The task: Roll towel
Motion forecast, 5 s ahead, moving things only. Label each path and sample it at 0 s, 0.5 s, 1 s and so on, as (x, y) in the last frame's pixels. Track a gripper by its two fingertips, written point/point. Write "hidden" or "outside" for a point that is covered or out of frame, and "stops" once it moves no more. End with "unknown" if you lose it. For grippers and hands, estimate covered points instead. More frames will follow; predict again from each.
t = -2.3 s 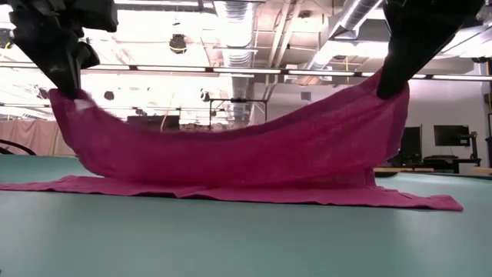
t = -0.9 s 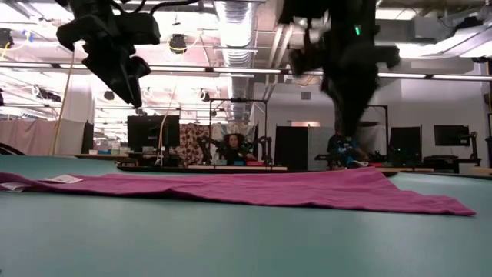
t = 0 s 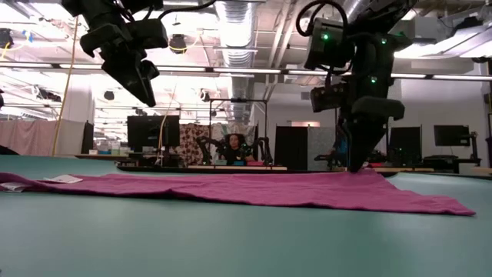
magenta towel: (240, 188) (240, 188) (241, 188) (249, 186) (256, 182) (263, 181) (268, 181) (268, 181) (266, 180) (259, 174) (251, 165)
left gripper: (148, 105)/(154, 106) (148, 105)/(154, 106) (150, 104)/(156, 105) (151, 103)/(157, 105) (153, 116)/(159, 117) (151, 150)/(160, 151) (150, 168)/(162, 170) (141, 173)/(153, 173) (135, 176)/(143, 176) (136, 164)/(140, 164) (135, 144)/(139, 144)
right gripper: (351, 172)/(357, 170) (354, 175)/(359, 173) (356, 178)/(361, 176) (345, 160)/(350, 158) (338, 141)/(343, 139) (350, 137)/(355, 135) (358, 137)/(364, 135) (358, 137)/(364, 135) (356, 137)/(362, 134) (349, 129)/(354, 126) (339, 116)/(344, 114)

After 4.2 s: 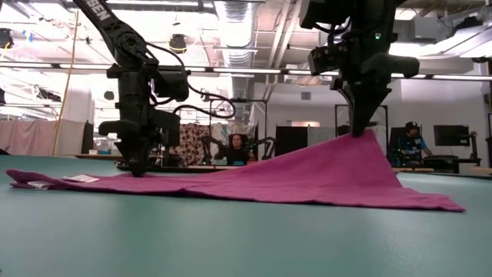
magenta towel: (264, 179) (256, 170) (248, 161) (241, 152) (229, 131) (222, 118) (234, 139) (244, 164) (241, 163) (246, 180) (246, 180)
left gripper: (136, 176)/(141, 176) (135, 156)/(140, 156) (135, 136)/(139, 136) (131, 117)/(135, 117) (116, 63)/(121, 62) (105, 27)/(111, 27) (116, 80)/(121, 79) (141, 125)/(145, 125) (135, 142)/(139, 141) (137, 151)/(152, 145) (132, 156)/(143, 153)
right gripper: (355, 136)/(361, 134) (345, 124)/(350, 121) (335, 111)/(340, 109) (335, 100)/(340, 98) (339, 69)/(343, 67) (342, 50)/(347, 48) (347, 87)/(352, 85) (331, 119)/(335, 117) (334, 141)/(339, 138) (316, 138)/(325, 135) (330, 153)/(341, 152)

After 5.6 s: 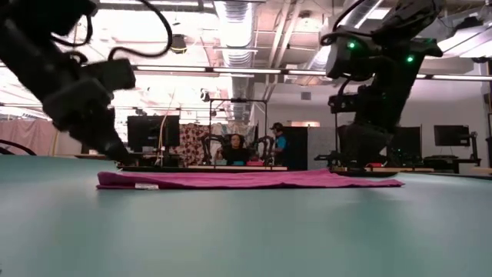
left gripper: (125, 162)/(133, 162) (111, 176)/(116, 174) (108, 171)/(114, 170) (131, 148)/(138, 148) (143, 148)/(151, 147) (145, 148)/(152, 148) (146, 148)/(153, 148) (146, 148)/(153, 148) (146, 148)/(153, 148) (146, 148)/(153, 148) (149, 160)/(156, 159)
right gripper: (346, 171)/(360, 171) (382, 181)/(388, 179) (382, 174)/(389, 173) (360, 131)/(368, 130) (333, 156)/(345, 157) (338, 164)/(347, 164) (344, 169)/(351, 168) (346, 171)/(353, 169) (351, 174)/(357, 172) (356, 178)/(360, 176) (367, 176)/(372, 174)

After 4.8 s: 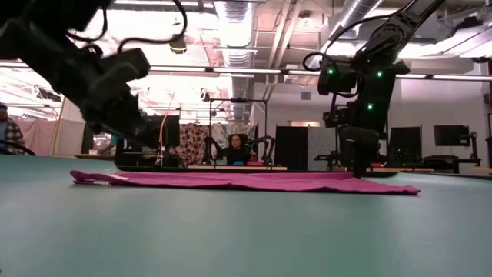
magenta towel: (248, 182) (259, 182) (260, 190) (260, 193) (269, 193) (269, 193) (269, 193) (272, 194) (274, 194) (275, 195) (243, 191)
left gripper: (150, 148)/(158, 146) (147, 179)/(154, 177) (144, 170)/(152, 168) (161, 137)/(167, 134) (178, 168)/(184, 165) (205, 153)/(211, 148) (204, 155)/(210, 150) (199, 160)/(204, 155) (219, 129)/(224, 123) (307, 203)/(315, 200) (215, 202)/(223, 199)
right gripper: (357, 178)/(361, 176) (383, 173)/(389, 171) (378, 142)/(385, 141) (375, 156)/(381, 155) (438, 182)/(450, 184) (373, 162)/(381, 162) (387, 167)/(395, 168) (400, 189)/(413, 190) (403, 191)/(416, 191) (402, 189)/(416, 190) (331, 172)/(342, 172)

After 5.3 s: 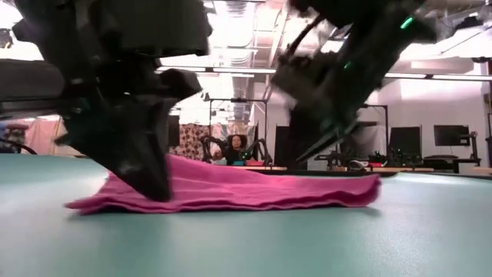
magenta towel: (224, 189) (230, 200) (236, 211) (238, 216) (225, 210) (217, 206) (227, 212) (243, 221) stops
left gripper: (160, 201)/(168, 199) (155, 187)/(163, 185) (150, 174)/(158, 171) (156, 173)/(162, 170) (176, 163)/(182, 160) (172, 124)/(177, 120) outside outside outside outside (8, 125)/(15, 120)
right gripper: (289, 162)/(298, 162) (287, 155)/(298, 157) (284, 149)/(298, 152) (283, 147)/(295, 152) (297, 154)/(304, 156) (318, 183)/(327, 184) (344, 167)/(381, 168) (373, 110)/(456, 111) (395, 131)/(476, 133) (416, 172)/(483, 174) (437, 213)/(490, 215)

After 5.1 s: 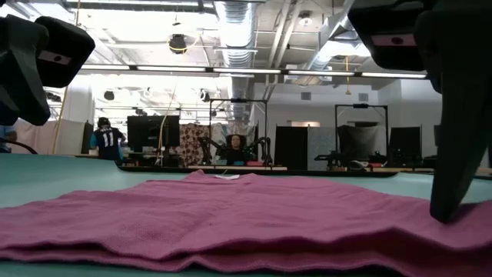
magenta towel: (246, 222) (245, 222) (241, 221) (235, 220) (240, 220) (244, 219) (239, 204) (234, 188) (247, 200) (234, 200) (215, 195)
left gripper: (8, 125)/(15, 120) (11, 125)/(19, 120) (20, 123)/(30, 118) (68, 120)/(78, 114) (56, 164)/(71, 159) (43, 208)/(63, 204) (19, 221)/(39, 218) (11, 179)/(30, 177) (19, 150)/(37, 147) (35, 178)/(50, 175) (15, 193)/(31, 193)
right gripper: (441, 221)/(490, 223) (405, 212)/(490, 214) (440, 239)/(474, 236) (419, 219)/(449, 222) (438, 193)/(462, 199) (457, 168)/(475, 175) (426, 150)/(442, 162) (381, 150)/(389, 162) (384, 165)/(392, 178) (383, 182)/(394, 193) (382, 197)/(397, 203)

